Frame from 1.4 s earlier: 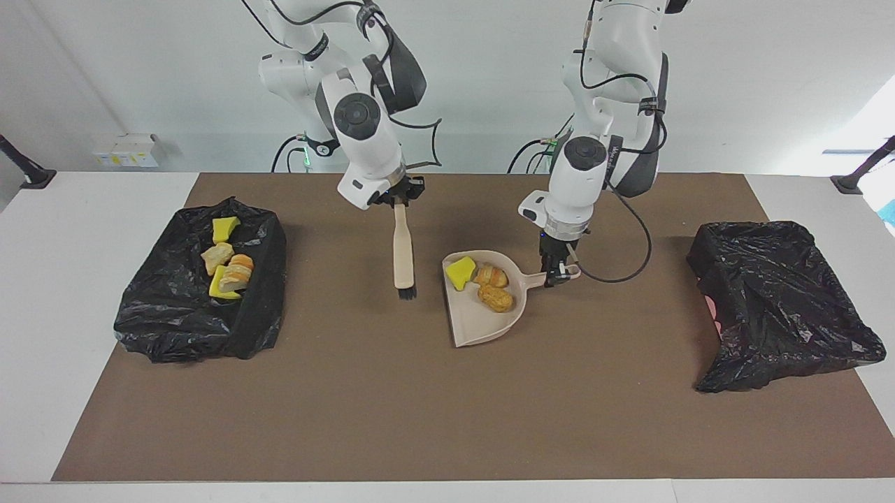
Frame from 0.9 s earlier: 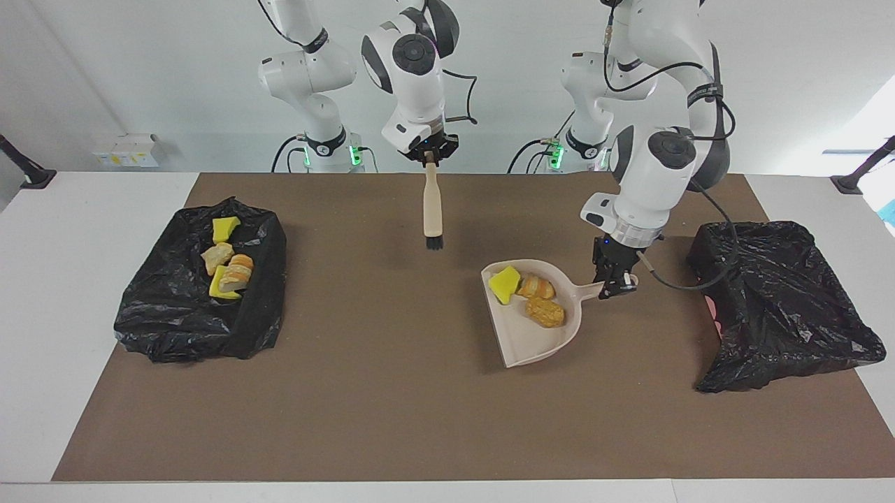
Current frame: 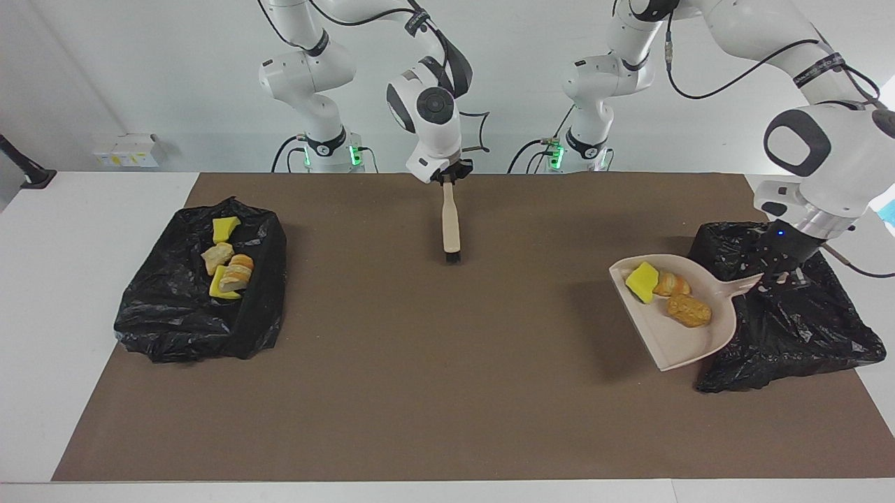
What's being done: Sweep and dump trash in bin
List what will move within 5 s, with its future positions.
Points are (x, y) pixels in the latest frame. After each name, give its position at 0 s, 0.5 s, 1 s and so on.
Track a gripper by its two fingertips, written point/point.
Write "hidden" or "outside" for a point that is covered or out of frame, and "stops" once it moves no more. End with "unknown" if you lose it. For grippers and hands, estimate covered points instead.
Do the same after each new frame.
beige dustpan: (677, 309) (768, 286) (807, 275) (832, 269) (854, 259) (835, 254) (766, 271) (692, 294) (609, 318) (521, 326) (471, 336)
yellow sponge piece: (642, 281) (728, 259) (764, 253) (766, 258) (764, 262) (764, 260) hidden hidden (764, 260) stops
small striped croissant: (671, 285) (757, 263) (797, 254) (800, 260) (797, 271) (793, 281) hidden (793, 281) stops
golden brown nugget: (688, 310) (779, 287) (819, 276) (804, 285) (791, 295) (799, 298) hidden (794, 299) stops
robot's left gripper: (743, 281)/(753, 293) (835, 255)/(847, 265) (890, 239)/outside outside outside outside (849, 227)/(859, 239) (757, 244)/(770, 254) (651, 257)/(665, 265) (537, 263)/(550, 268) (478, 271)/(491, 273)
robot's right gripper: (443, 183)/(452, 183) (442, 188)/(458, 186) (426, 204)/(461, 201) (393, 225)/(432, 225) (348, 234)/(390, 237) (256, 194)/(302, 198) (216, 150)/(266, 151) (210, 161)/(261, 162) (204, 160)/(256, 162) stops

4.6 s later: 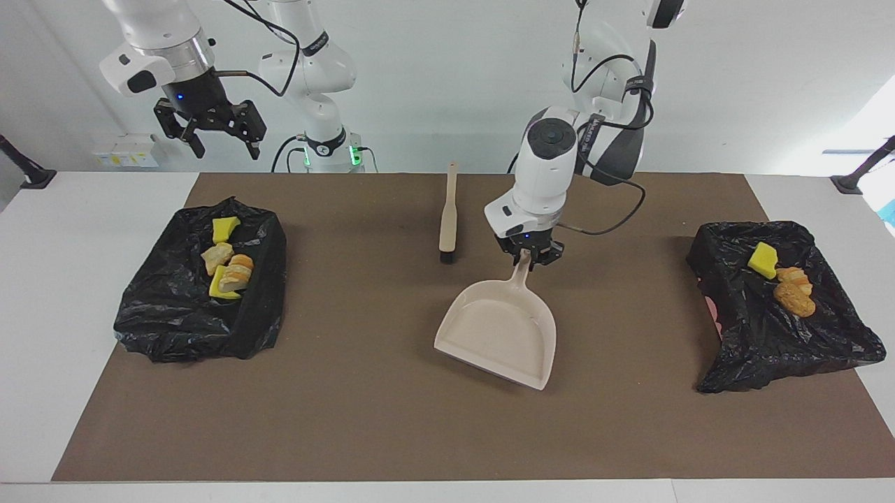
beige dustpan: (499, 328) (461, 338) (456, 345) stops
robot's left gripper: (517, 264)/(530, 268) (468, 273)/(481, 275) (444, 283)/(457, 283) (440, 287)/(470, 286) (500, 301)/(541, 298) (583, 306)/(629, 308) (670, 298)/(718, 302) (686, 256)/(736, 261) (687, 220)/(736, 225) (685, 212)/(734, 217) (692, 195)/(743, 200)

